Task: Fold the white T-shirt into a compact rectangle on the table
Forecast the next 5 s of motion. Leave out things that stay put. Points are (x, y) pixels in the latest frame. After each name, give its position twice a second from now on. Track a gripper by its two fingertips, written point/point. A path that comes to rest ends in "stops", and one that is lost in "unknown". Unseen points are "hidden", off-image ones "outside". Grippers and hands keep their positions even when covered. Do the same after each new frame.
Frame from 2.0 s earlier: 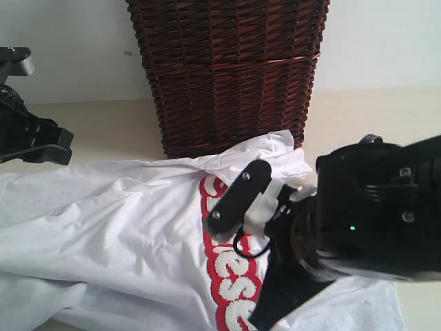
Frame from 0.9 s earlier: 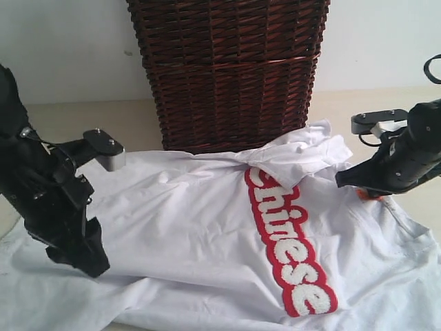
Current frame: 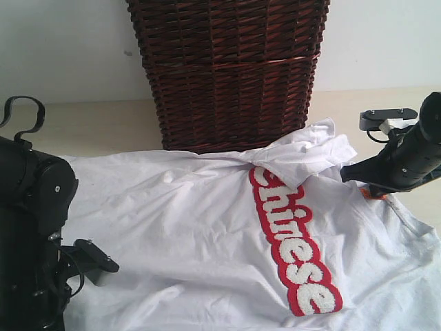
robot's left gripper: outside outside outside outside outside outside (29, 248)/(39, 264) (44, 236)/(56, 251) (49, 238)/(60, 252) (38, 268)/(52, 288) (51, 252)/(69, 274)
robot's right gripper: (371, 199)/(372, 199) (371, 199)/(372, 199) (371, 199)/(371, 199) (370, 199)/(371, 199) (370, 199)/(371, 199) (332, 177)/(346, 177) (282, 328)/(285, 308) outside outside outside (302, 309)/(311, 277)

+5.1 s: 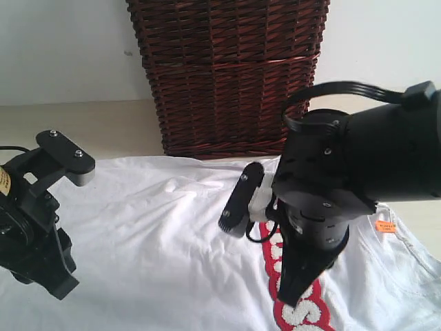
white T-shirt with red lettering: (229, 250) (229, 250) (229, 250) (229, 250) (229, 250) (233, 251) (239, 249) (241, 248) (243, 248) (252, 247) (252, 247)
robot's left gripper: (53, 252)/(70, 273) (60, 288)/(60, 288) (29, 328)/outside (47, 268)/(65, 295) (55, 251)/(74, 278) (56, 251)/(76, 277) (61, 256)/(82, 280) (99, 278)/(101, 282) (46, 318)/(46, 319) outside outside
robot's right gripper: (309, 267)/(316, 248) (363, 235)/(363, 235) (377, 210)/(379, 208) (329, 195)/(341, 172) (326, 187)/(330, 177) (367, 146)/(367, 146) (345, 109)/(351, 97) (357, 153)/(357, 153) (420, 250)/(420, 250) outside (420, 206)/(420, 206)

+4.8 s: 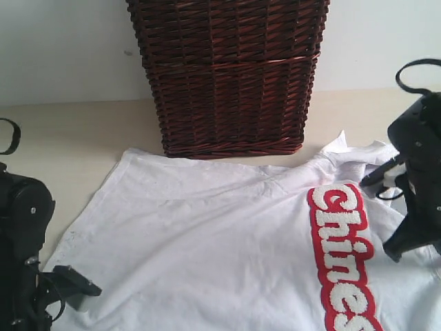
robot's left gripper: outside (63, 245)/(63, 246) (115, 157)/(116, 157) (132, 122)/(132, 122) (133, 119)/(134, 120) (130, 105)/(130, 105) (123, 110)/(124, 110) (117, 155)/(117, 155) (111, 140)/(112, 141) (107, 139)/(108, 139) (107, 138)/(108, 139)
robot's right gripper: outside (377, 171)/(400, 156) (343, 151)/(351, 146) (329, 148)/(329, 148) (346, 138)/(346, 137) (385, 140)/(385, 140) (369, 150)/(369, 150) (366, 130)/(367, 130) (352, 150)/(364, 138) (360, 154)/(369, 144) (356, 128)/(356, 127)

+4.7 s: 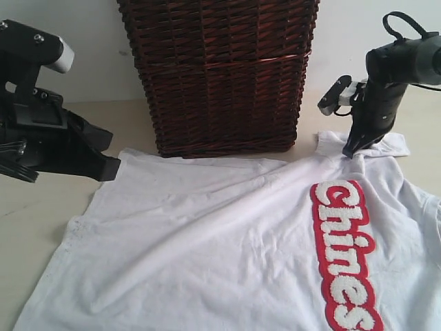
robot's left gripper: (107, 138)/(108, 139) (108, 138)/(108, 139) (110, 148)/(111, 149) (109, 152)/(110, 152) (109, 152)/(110, 152) (109, 152)/(110, 152) (109, 152)/(109, 153) (109, 152)/(109, 153) (113, 148)/(113, 148) (115, 251)/(116, 252) outside
robot's right gripper: (366, 147)/(366, 146) (350, 123)/(353, 120) (353, 133)/(363, 125) (371, 125)/(389, 124) (372, 115)/(372, 115) (353, 117)/(372, 116) (359, 126)/(366, 126) (364, 94)/(365, 94) (353, 102)/(370, 101) (351, 80)/(366, 81) (344, 80)/(358, 82)

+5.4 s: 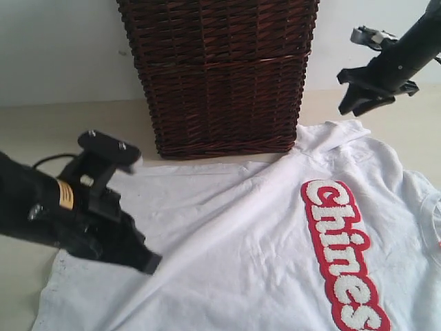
dark brown wicker basket: (221, 74) (175, 76) (84, 81) stops
robot's left gripper: (140, 249)/(140, 249) (106, 214)/(106, 215) (86, 209)/(87, 210) (86, 207)/(87, 207) (87, 207)/(87, 207) (88, 202)/(89, 202) (95, 212)/(95, 212) (95, 226)/(96, 227) (99, 229)/(99, 230) stops
robot's right gripper: (337, 109)/(351, 112) (240, 63)/(240, 63) (276, 66)/(276, 66) (361, 117)/(367, 117) (347, 128)/(368, 128) (332, 106)/(333, 106) (323, 88)/(348, 87) (357, 139)/(357, 139) (396, 173)/(396, 173) (406, 181)/(407, 181) (440, 207)/(440, 207)

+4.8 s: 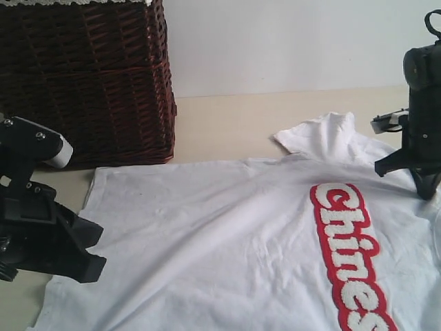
white T-shirt with red lettering: (258, 243) (263, 243) (263, 243) (263, 243) (263, 243) (262, 243) (247, 246) (247, 246) (247, 244) stops
robot's left gripper: (97, 234)/(97, 234) (98, 233)/(98, 233) (100, 227)/(101, 227) (102, 221)/(103, 221) (114, 211)/(114, 211) (106, 264)/(106, 264) (71, 265)/(72, 266) (69, 227)/(69, 227) (69, 231)/(69, 232) (70, 228)/(70, 228) (68, 234)/(69, 234)
robot's right gripper: (423, 199)/(423, 199) (428, 192)/(428, 192) (348, 123)/(348, 123) (341, 128)/(341, 128) (328, 111)/(328, 111) (330, 66)/(330, 66) (329, 24)/(329, 24) (352, 46)/(353, 46) (365, 200)/(366, 200) (347, 177)/(347, 177) (348, 169)/(348, 169)

